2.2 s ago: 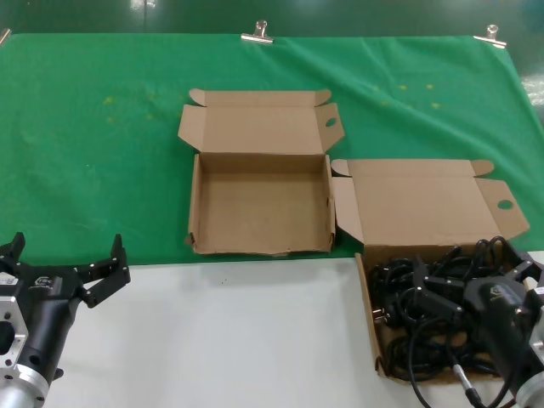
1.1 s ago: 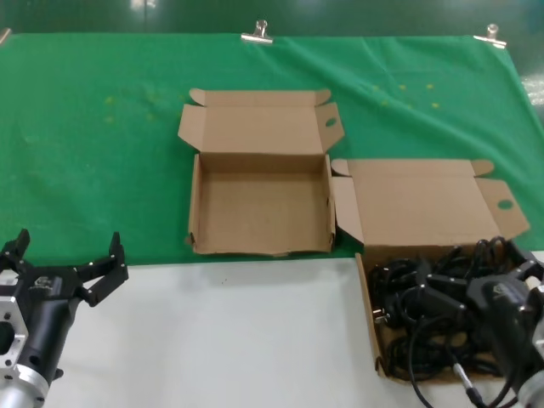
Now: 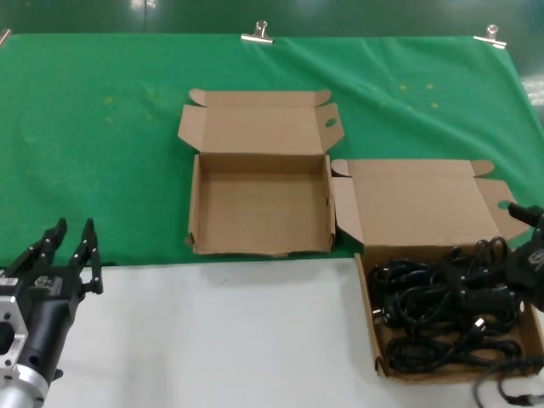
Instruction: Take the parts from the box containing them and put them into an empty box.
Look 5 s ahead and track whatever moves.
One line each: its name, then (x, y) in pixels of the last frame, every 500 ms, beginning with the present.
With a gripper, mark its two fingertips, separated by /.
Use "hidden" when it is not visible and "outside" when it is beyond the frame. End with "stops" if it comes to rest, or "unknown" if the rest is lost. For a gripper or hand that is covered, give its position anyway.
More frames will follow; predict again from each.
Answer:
bundled black power cord: (442, 286) (442, 286) (442, 286) (442, 286) (442, 286) (442, 285) (441, 283) (436, 276) (415, 244) (394, 211) (331, 195)
right gripper: (445, 264)/(509, 207) (462, 294)/(489, 223) (478, 324)/(469, 239) (480, 340)/(450, 248) (461, 336)/(436, 245) (449, 324)/(430, 248) (446, 304)/(435, 262) (438, 282)/(435, 267) (412, 249)/(410, 235) (387, 217)/(386, 204) (325, 199)/(324, 187)

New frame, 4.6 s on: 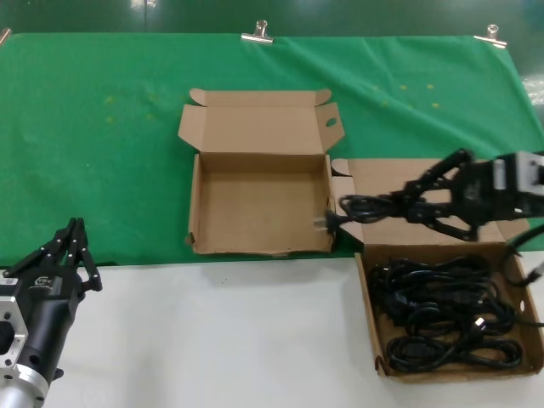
bundled black power cord: (389, 205) (317, 193) (272, 187) (260, 194) (266, 199) stops
left gripper: (73, 219)/(81, 219) (73, 219)/(81, 219) (73, 219)/(81, 219) (73, 219)/(81, 219) (73, 219)/(81, 219) (73, 219)/(81, 219) (71, 219)/(82, 219) (63, 219)/(89, 220) (45, 222)/(104, 224) (28, 228)/(114, 231) (21, 233)/(118, 235)
right gripper: (382, 210)/(381, 197) (311, 196)/(310, 184) (269, 191)/(268, 179) (252, 199)/(252, 187) (258, 213)/(264, 180) (289, 212)/(300, 156) (318, 209)/(334, 135) (320, 215)/(345, 141) (324, 224)/(364, 158) (336, 235)/(393, 178) (361, 243)/(433, 203)

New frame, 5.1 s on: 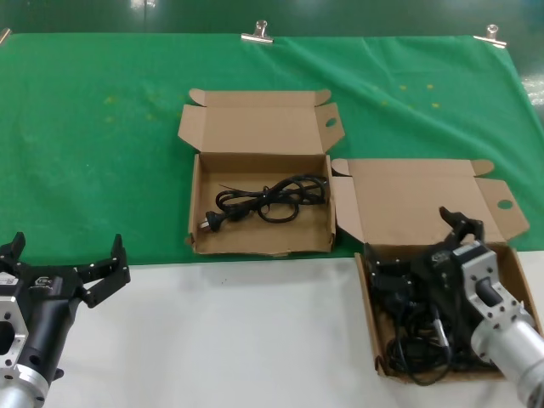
right gripper: (366, 245)/(441, 208) (405, 256)/(492, 237) (417, 258)/(504, 244) stops

